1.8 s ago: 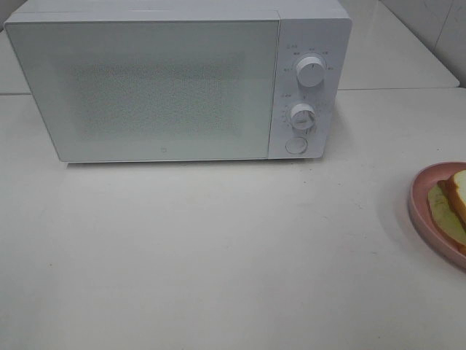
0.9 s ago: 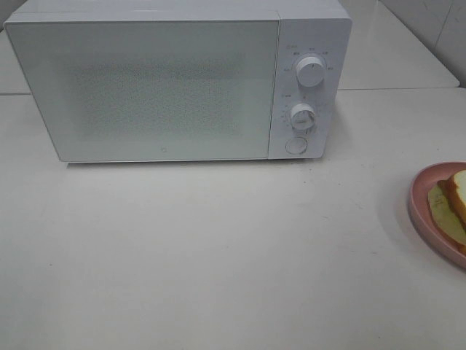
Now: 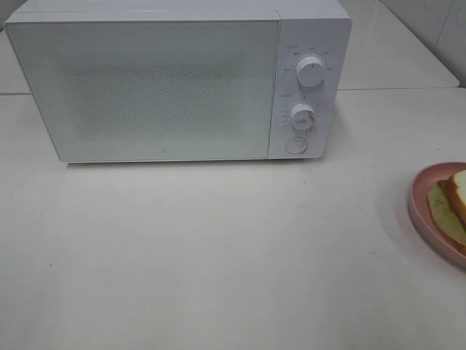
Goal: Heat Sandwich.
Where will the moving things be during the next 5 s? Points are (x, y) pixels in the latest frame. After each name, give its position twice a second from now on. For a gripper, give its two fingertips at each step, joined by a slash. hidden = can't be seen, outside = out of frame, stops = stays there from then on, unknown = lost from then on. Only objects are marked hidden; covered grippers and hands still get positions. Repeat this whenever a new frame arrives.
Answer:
black robot gripper: outside outside outside (410, 77)/(417, 75) (371, 111)/(378, 110) (318, 159)/(324, 159) (311, 162)/(317, 162) (320, 152)/(325, 154) (332, 155)/(334, 159) (337, 165)/(338, 170) (335, 157)/(336, 163)

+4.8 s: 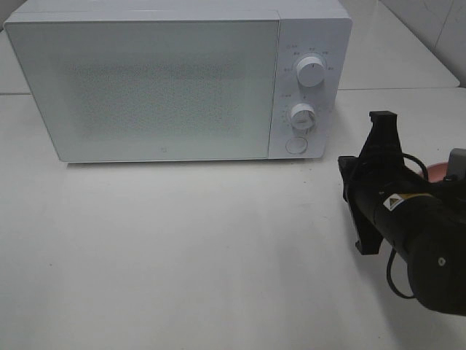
white microwave door: (153, 90) (153, 90) (153, 90) (153, 90) (153, 90) (153, 90) (147, 108) (104, 152) (91, 163) stops
black robot gripper: (341, 159)/(342, 165) (326, 154)/(326, 160) (310, 150)/(311, 154) (298, 146)/(298, 150) (297, 145)/(297, 149) (296, 144)/(296, 148) (293, 142)/(293, 147) (292, 142)/(292, 147) (293, 141)/(293, 145) (293, 134)/(293, 139) (293, 147)/(295, 152)

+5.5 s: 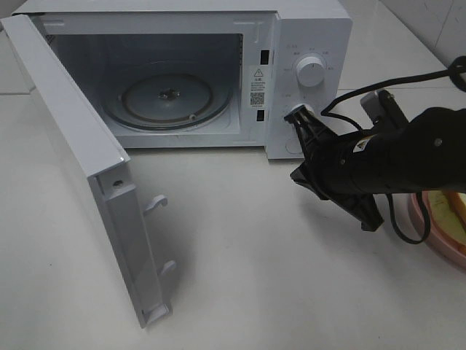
pink plate with sandwich: (465, 217) (465, 217) (465, 217) (465, 217) (465, 217) (465, 217) (465, 217) (465, 217) (465, 217) (465, 211) (465, 197)
black robot gripper: (294, 174)/(299, 179) (281, 208)/(304, 222) (328, 241)/(360, 238) (359, 231)/(399, 221) (389, 220)/(438, 205) (389, 231)/(449, 218) (389, 239)/(445, 225) (412, 235)/(434, 225) (428, 236)/(439, 226) (439, 239)/(448, 227) (442, 233)/(451, 221)

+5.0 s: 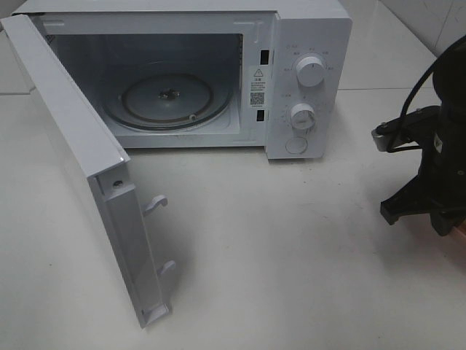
pink plate with sandwich: (465, 197) (465, 197) (435, 202) (391, 201) (352, 204) (300, 203) (271, 203) (257, 195) (236, 176) (204, 156) (183, 144)
black robot gripper: (442, 233)/(451, 221) (430, 234)/(438, 222) (401, 237)/(409, 225) (375, 241)/(380, 227) (354, 248)/(357, 233) (330, 249)/(333, 235) (318, 243)/(322, 229) (312, 227)/(316, 214) (289, 202)/(294, 190) (253, 177)/(258, 166) (228, 162)/(232, 151)

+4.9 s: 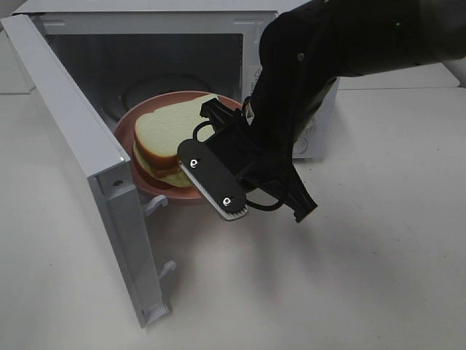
pink plate with sandwich: (186, 146) (171, 135) (160, 117) (157, 102) (151, 96) (159, 101) stops
black robot gripper: (232, 164)/(237, 153) (211, 152)/(216, 142) (195, 134)/(199, 125) (185, 124)/(188, 114) (175, 119)/(178, 109) (180, 125)/(183, 115) (173, 131)/(181, 115) (187, 139)/(193, 121) (200, 147)/(205, 128) (221, 162)/(226, 141) (260, 186)/(270, 170)

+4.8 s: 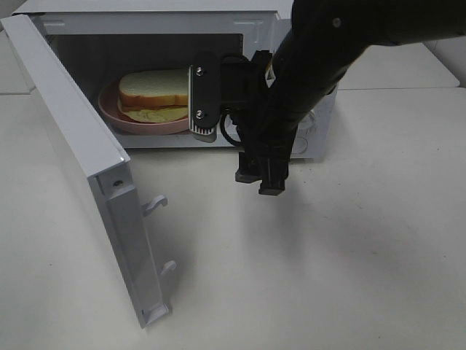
black robot gripper: (244, 178)/(250, 159) (284, 198)/(300, 186) (366, 245)/(390, 233) outside outside outside outside outside outside outside outside

